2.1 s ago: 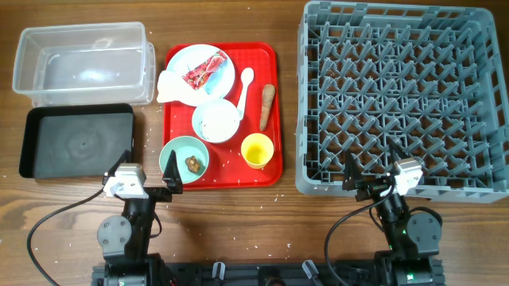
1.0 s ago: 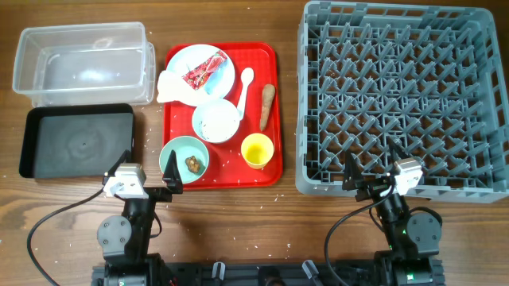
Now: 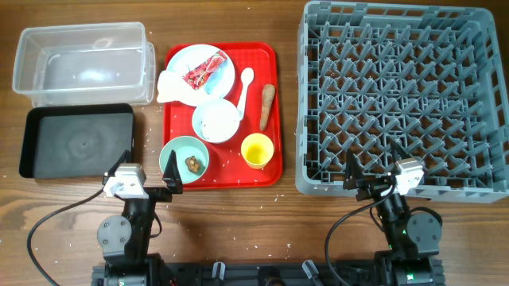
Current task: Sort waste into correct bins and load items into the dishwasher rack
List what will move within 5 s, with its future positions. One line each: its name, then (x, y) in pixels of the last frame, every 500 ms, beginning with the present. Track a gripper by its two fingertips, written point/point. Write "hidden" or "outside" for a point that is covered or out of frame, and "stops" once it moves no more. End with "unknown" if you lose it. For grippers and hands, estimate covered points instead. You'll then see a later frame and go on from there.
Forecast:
crumpled white napkin: (176, 88) (176, 88) (176, 88) (176, 88) (176, 88) (176, 88) (176, 88) (176, 88) (181, 90) (170, 69) (160, 51)
robot's left gripper: (130, 151)/(172, 151) (130, 151)/(172, 151) (132, 147)/(174, 150) (118, 95)/(164, 96) (154, 54)/(195, 54) (164, 51)/(204, 52) (179, 33)/(220, 34) (182, 42)/(220, 42) (191, 77)/(220, 77) (203, 69)/(203, 69) (115, 22)/(115, 22)
robot's right gripper: (350, 150)/(390, 142) (351, 149)/(392, 141) (349, 148)/(395, 135) (354, 112)/(402, 96) (350, 95)/(397, 79) (346, 106)/(390, 91) (346, 107)/(390, 92) (343, 117)/(385, 103) (339, 117)/(379, 106) stops

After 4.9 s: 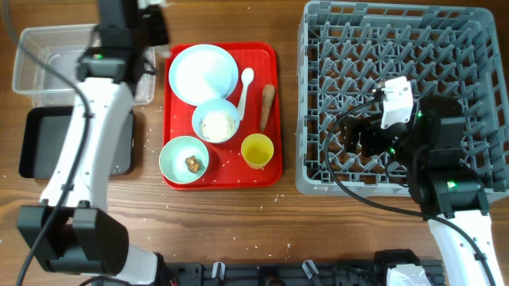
crumpled white napkin: (160, 51) hidden (123, 68) (123, 68) (123, 68) hidden hidden (123, 68) stops
light blue plate: (204, 75) (204, 75) (204, 75) (204, 75) (204, 75) (201, 68) (197, 59) stops
light blue bowl: (216, 121) (216, 121) (216, 121) (216, 121) (216, 121) (189, 120) (156, 120) (112, 129) (91, 121) (79, 115) (96, 102)
white rice: (217, 126) (217, 126) (217, 126) (217, 126) (217, 126) (190, 125) (156, 125) (107, 139) (91, 144) (84, 148) (83, 148)
robot's left gripper: (151, 14)/(151, 14) (89, 53)/(96, 50) (65, 50)/(105, 34) (144, 74)/(176, 69) (229, 106)/(248, 105) (237, 112)/(237, 112) (181, 106)/(181, 106) (119, 114)/(119, 114) (79, 109)/(79, 109) (61, 106)/(61, 106) (79, 96)/(79, 96)

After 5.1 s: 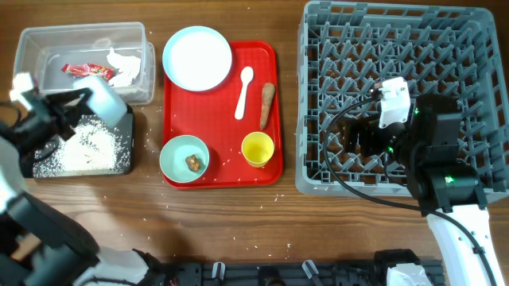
light blue bowl: (101, 99) (104, 97) (142, 105) (192, 116) stops
green bowl: (185, 159) (185, 159) (185, 160) (185, 160) (185, 160) (185, 161) (173, 157) (115, 137) (119, 132) (154, 135) (188, 160)
brown food scrap: (193, 163) (193, 163) (193, 164) (192, 164) (192, 164) (193, 165) (179, 165) hidden hidden (111, 160) (111, 160)
robot's left gripper: (92, 91)/(92, 91) (70, 90)/(70, 90) (189, 87)/(189, 87) (209, 118)/(218, 120) (196, 133)/(217, 131) (211, 157)/(211, 157) (203, 147)/(204, 147) (108, 122)/(108, 122) (83, 120)/(83, 120) (155, 123)/(155, 123) (203, 158)/(214, 157)

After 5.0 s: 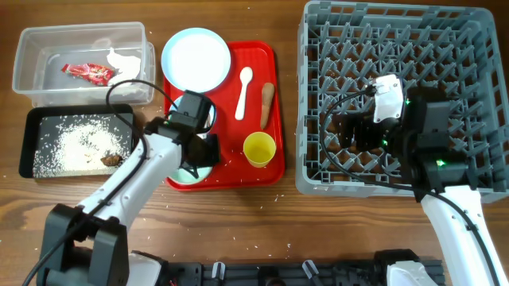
yellow cup: (259, 149) (259, 149) (257, 150) (255, 132) (247, 106) (248, 107) (263, 102) (306, 101) (336, 126) (348, 164) (346, 164)
robot's left gripper: (203, 158)/(214, 157) (216, 131)/(237, 129) (240, 146)/(252, 148) (243, 126)/(243, 126) (238, 109)/(238, 109) (242, 111)/(242, 111) (245, 116)/(245, 111) (236, 117)/(244, 110) (199, 117)/(215, 111) (196, 117)/(215, 111) (209, 99)/(229, 96)
robot's right gripper: (334, 118)/(372, 109) (334, 118)/(372, 109) (334, 118)/(372, 109) (310, 115)/(336, 100) (282, 128)/(283, 100) (259, 132)/(259, 100) (255, 124)/(255, 103) (311, 92)/(320, 89) (355, 141)/(380, 147) (341, 155)/(376, 163) (341, 106)/(380, 110)

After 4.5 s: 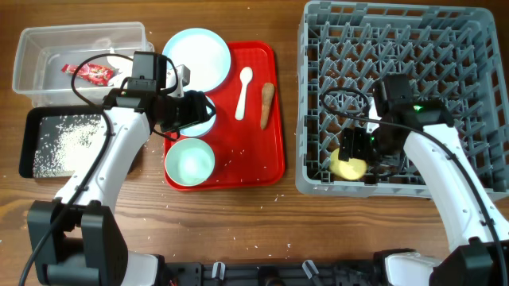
brown carrot: (267, 105) (267, 105) (267, 105) (265, 104) (256, 100) (191, 115) (105, 145) stops
robot's left gripper: (196, 117)/(215, 111) (209, 99)/(229, 96) (251, 92)/(273, 93) (260, 101)/(275, 102) (264, 103)/(266, 103) (119, 98)/(121, 97) (98, 153)/(101, 139) (107, 109)/(128, 92) (172, 77)/(198, 72) (162, 79)/(195, 74) (124, 89)/(159, 77)
robot's right gripper: (341, 155)/(376, 163) (341, 106)/(380, 110) (340, 107)/(379, 110) (340, 110)/(380, 112) (340, 111)/(380, 112) (340, 108)/(380, 109) (339, 106)/(379, 108) (326, 91)/(364, 91) (289, 69)/(325, 68) (259, 60)/(288, 62) (226, 81)/(247, 82)

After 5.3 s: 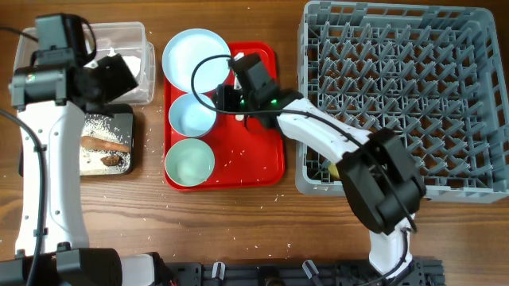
light blue bowl: (192, 116) (192, 116) (199, 117) (241, 74) hidden hidden (350, 18) stops
robot's left gripper: (96, 95)/(129, 77) (79, 101)/(118, 76) stops
robot's right gripper: (213, 97)/(228, 98) (214, 112)/(219, 112) (221, 118)/(221, 118) (254, 79)/(255, 80) (388, 21)/(389, 21) (382, 7)/(382, 7) (360, 24)/(360, 24) (335, 31)/(341, 29) (323, 26)/(345, 28) (370, 17)/(379, 29) (355, 18)/(364, 32)

